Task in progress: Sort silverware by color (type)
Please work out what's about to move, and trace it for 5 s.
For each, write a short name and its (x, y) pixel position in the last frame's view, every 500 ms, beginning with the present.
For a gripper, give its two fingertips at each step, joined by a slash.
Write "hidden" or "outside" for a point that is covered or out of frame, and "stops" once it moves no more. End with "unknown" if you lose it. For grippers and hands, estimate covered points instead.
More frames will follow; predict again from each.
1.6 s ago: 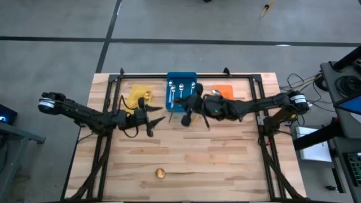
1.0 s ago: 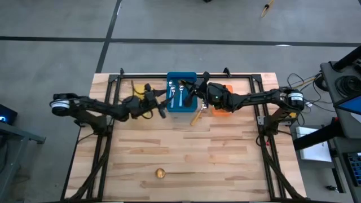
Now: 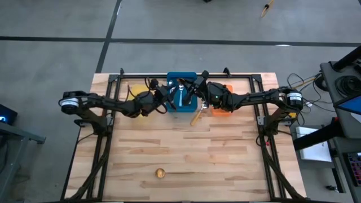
gold spoon: (173, 90) (163, 89) (153, 90) (141, 96) (129, 103) (127, 102) (131, 99) (133, 98) stops
robot's left gripper: (177, 84)/(179, 86) (175, 87)/(175, 87) (155, 89)/(155, 89) (139, 99)/(139, 99) (134, 102)/(134, 102) (132, 100)/(132, 100) (135, 99)/(135, 99) stops
robot's right gripper: (181, 78)/(181, 78) (180, 82)/(182, 79) (186, 83)/(191, 77) (192, 87)/(195, 80) (197, 91)/(199, 85) stops

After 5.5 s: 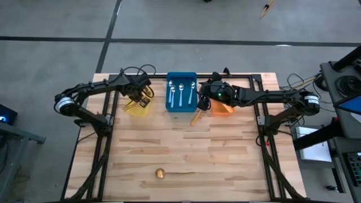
robot's left gripper: (137, 97)/(137, 98) (138, 99)/(138, 100) (138, 101)/(138, 101) (140, 101)/(140, 101) (141, 100)/(141, 101) (140, 101)/(141, 101) (140, 97)/(141, 98) (151, 93)/(152, 95) (154, 97)/(154, 98) stops
robot's right gripper: (195, 90)/(198, 83) (195, 90)/(198, 84) (199, 86)/(203, 80) (197, 89)/(200, 82) (197, 89)/(200, 82) (197, 89)/(200, 82) (197, 89)/(201, 83) (195, 95)/(200, 91) (186, 98)/(190, 94) (185, 102)/(190, 99) (185, 120)/(190, 116)

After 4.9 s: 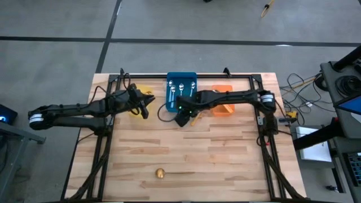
robot's left gripper: (154, 96)/(155, 98) (155, 93)/(156, 95) (156, 90)/(157, 92) (156, 88)/(157, 90) stops
robot's right gripper: (184, 117)/(189, 113) (188, 127)/(194, 123) (190, 123)/(196, 120) (191, 120)/(197, 118) (195, 123)/(201, 120) (197, 128)/(203, 125) (198, 128)/(200, 126) (205, 137)/(206, 136) (201, 123)/(202, 123) (197, 120)/(202, 118) (198, 122)/(203, 120)

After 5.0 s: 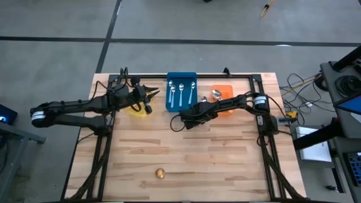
wooden-handled spoon: (200, 111) (200, 111) (199, 115) (206, 126) (207, 133) (208, 136) (208, 136) (207, 136) (194, 129) (200, 119) (211, 110)
robot's left gripper: (159, 89)/(159, 90) (158, 90)/(159, 92) (159, 89)/(159, 91) (159, 89)/(159, 90) (159, 88)/(159, 90) (159, 86)/(159, 88) (159, 86)/(159, 87) (159, 85)/(159, 87) (157, 79)/(158, 80) (156, 75)/(156, 76) (153, 70)/(154, 72)
robot's right gripper: (198, 122)/(203, 120) (199, 125)/(204, 123) (201, 127)/(203, 126) (212, 138)/(214, 137) (212, 148)/(217, 145) (207, 135)/(213, 132) (206, 135)/(210, 133) (206, 134)/(207, 134) (192, 130)/(193, 130) (189, 100)/(190, 100) (217, 94)/(218, 93)

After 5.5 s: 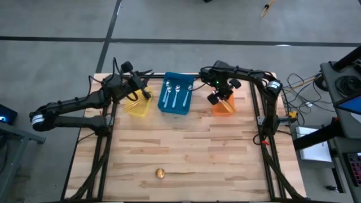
robot's left gripper: (153, 70)/(154, 72) (153, 70)/(154, 72) (153, 70)/(154, 72) (153, 70)/(154, 72) (153, 70)/(154, 72) (153, 70)/(154, 72) (160, 91)/(160, 92) (162, 113)/(162, 115) (161, 133)/(160, 135) (158, 156)/(158, 158) (161, 167)/(161, 169)
robot's right gripper: (226, 101)/(227, 100) (223, 101)/(223, 100) (223, 102)/(224, 101) (222, 102)/(224, 101) (220, 95)/(222, 94) (201, 93)/(202, 91) (192, 114)/(193, 112) (188, 125)/(188, 123) (179, 140)/(179, 138) (179, 157)/(179, 155) (178, 164)/(178, 162)

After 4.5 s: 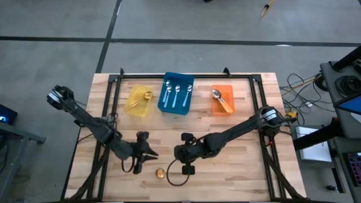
gold spoon: (174, 173) (174, 173) (174, 173) (174, 173) (174, 173) (174, 173) (173, 169) (172, 166) stops
robot's left gripper: (158, 156)/(158, 158) (161, 167)/(161, 169) (159, 171)/(159, 173) (152, 178)/(152, 180) (154, 177)/(153, 179) (154, 176)/(154, 178) (152, 163)/(152, 165) (149, 169)/(149, 170) (154, 179)/(154, 181) (155, 178)/(155, 180) (156, 167)/(156, 169)
robot's right gripper: (179, 157)/(179, 155) (178, 164)/(178, 162) (178, 165)/(178, 163) (182, 172)/(182, 170) (181, 176)/(181, 174) (181, 175)/(181, 174) (177, 166)/(177, 164) (176, 165)/(176, 163) (178, 157)/(178, 155) (180, 153)/(180, 152) (180, 154)/(180, 153)

